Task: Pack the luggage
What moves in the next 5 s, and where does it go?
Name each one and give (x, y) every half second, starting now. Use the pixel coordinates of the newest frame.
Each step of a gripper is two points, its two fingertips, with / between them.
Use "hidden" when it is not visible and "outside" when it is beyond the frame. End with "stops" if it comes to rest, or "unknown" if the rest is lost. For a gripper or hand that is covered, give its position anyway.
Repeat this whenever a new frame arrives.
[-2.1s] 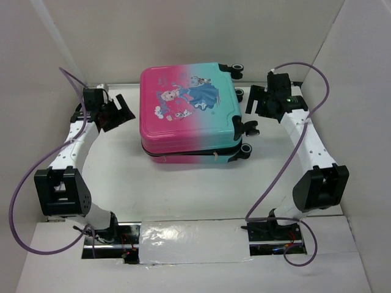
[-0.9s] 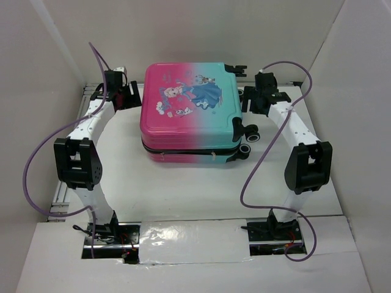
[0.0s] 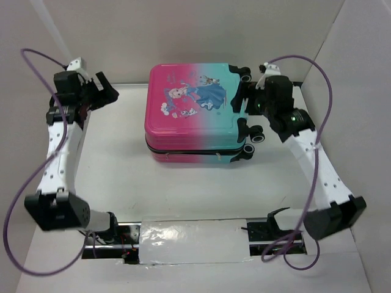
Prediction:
robot's left gripper: (100, 100)/(118, 93) (133, 154)/(148, 155) (160, 167)/(176, 170) (156, 160)/(172, 162) (158, 159)/(174, 162) (157, 155)/(172, 157) (160, 152)/(169, 153) (163, 152)/(170, 152) (170, 152)/(170, 152) (147, 152)/(147, 152) (142, 143)/(142, 143)
robot's right gripper: (231, 102)/(252, 102) (214, 166)/(230, 162) (213, 166)/(226, 163) (217, 157)/(226, 156) (216, 157)/(222, 155) (217, 155)/(217, 155) (217, 155)/(217, 155) (217, 155)/(217, 155) (217, 155)/(217, 155) (237, 155)/(237, 155) (244, 148)/(244, 148)

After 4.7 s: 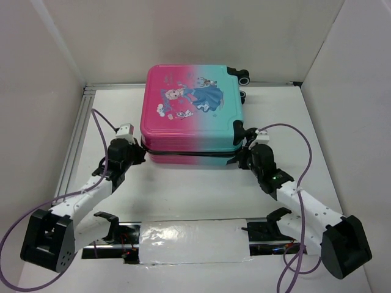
pink and teal suitcase: (193, 114) (195, 108) (194, 92) (194, 91) (194, 93) (197, 97) (213, 109) (222, 124) (222, 126) (227, 128) (230, 130)
robot's left gripper: (143, 150)/(143, 150) (144, 137)/(144, 137) (145, 105)/(145, 105) (146, 88)/(146, 88) (147, 81)/(147, 81) (149, 87)/(149, 87) (166, 122)/(166, 122) (188, 160)/(188, 160) (169, 147)/(169, 147) (166, 139)/(166, 139) (167, 141)/(167, 141)
robot's right gripper: (240, 154)/(240, 154) (246, 141)/(246, 141) (241, 114)/(241, 114) (237, 95)/(237, 95) (231, 81)/(231, 81) (244, 80)/(260, 84) (256, 34)/(278, 36) (165, 87)/(179, 75) (156, 99)/(164, 84) (159, 99)/(164, 86) (175, 99)/(192, 89)

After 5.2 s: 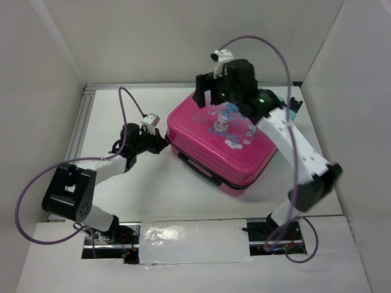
pink and teal suitcase: (230, 131) (230, 131) (229, 131) (229, 131) (228, 131) (228, 131) (229, 131) (235, 121) (265, 119) (245, 138) (235, 149)
robot's left gripper: (167, 142)/(167, 142) (167, 142)/(167, 142) (166, 141)/(166, 141) (165, 141)/(165, 141) (165, 141)/(165, 141) (164, 141)/(164, 141) (165, 144)/(165, 144) (166, 141)/(166, 141) (150, 142)/(150, 142) (157, 130)/(158, 131) (144, 130)/(146, 130)
robot's right gripper: (192, 97)/(212, 90) (174, 205)/(188, 188) (182, 179)/(196, 167) (180, 179)/(191, 168) (178, 179)/(190, 166) (181, 175)/(191, 165) (192, 170)/(194, 169) (209, 166)/(211, 165) (236, 166)/(241, 164) (202, 173)/(204, 171) (201, 198)/(202, 196)

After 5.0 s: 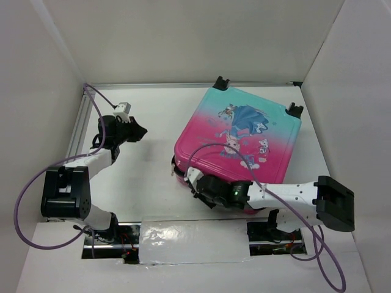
pink and teal suitcase: (236, 148) (239, 142) (242, 136) (243, 133) (242, 132) (242, 131) (234, 129) (228, 128) stops
robot's left gripper: (145, 129)/(146, 129) (154, 122)/(155, 122) (164, 110)/(165, 110) (171, 111)/(172, 111) (195, 122)/(195, 122) (191, 145)/(191, 145) (199, 176)/(199, 176) (192, 167)/(194, 170) (188, 156)/(192, 159) stops
robot's right gripper: (202, 196)/(203, 194) (169, 167)/(185, 151) (267, 104)/(288, 116) (312, 133)/(327, 151) (311, 116)/(322, 134) (277, 85)/(294, 95) (208, 72)/(223, 72) (196, 81)/(214, 80) (250, 103)/(271, 112) (255, 149)/(268, 166) (258, 160)/(266, 173)

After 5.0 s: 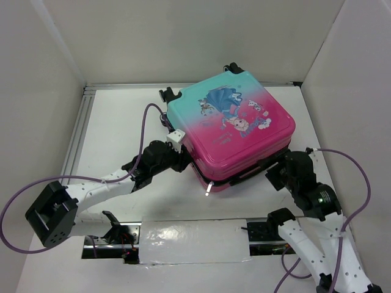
robot's left gripper: (188, 156)/(192, 158) (188, 155)/(193, 158) (183, 160)/(187, 163) (194, 182)/(198, 186) (203, 185)/(207, 191) (203, 183)/(210, 192) (205, 186)/(213, 193) (208, 188)/(218, 191) (216, 187)/(216, 187) (206, 184)/(206, 184) (196, 172)/(196, 172)
robot's right gripper: (259, 161)/(266, 173) (257, 184)/(266, 194) (251, 174)/(260, 186) (251, 173)/(258, 183) (252, 173)/(255, 177) (252, 173)/(254, 176) (253, 172)/(254, 175) (253, 172)/(255, 175) (253, 171)/(255, 174) stops

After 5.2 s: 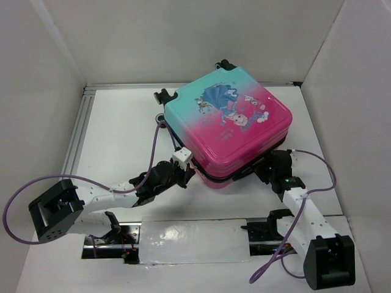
pink and teal suitcase: (225, 125) (224, 120) (210, 111) (199, 109) (197, 110) (199, 112) stops
robot's left gripper: (194, 171)/(194, 171) (158, 144)/(176, 149) (130, 81)/(149, 78) (130, 86)/(143, 84) (140, 120)/(151, 119) (144, 139)/(156, 139) (148, 140)/(155, 143) (156, 136)/(160, 140) (163, 137)/(163, 137) (159, 140)/(159, 140) (155, 150)/(155, 150)
robot's right gripper: (253, 167)/(255, 170) (256, 158)/(259, 161) (250, 138)/(253, 139) (244, 127)/(247, 127) (241, 114)/(243, 114) (242, 110)/(244, 110) stops

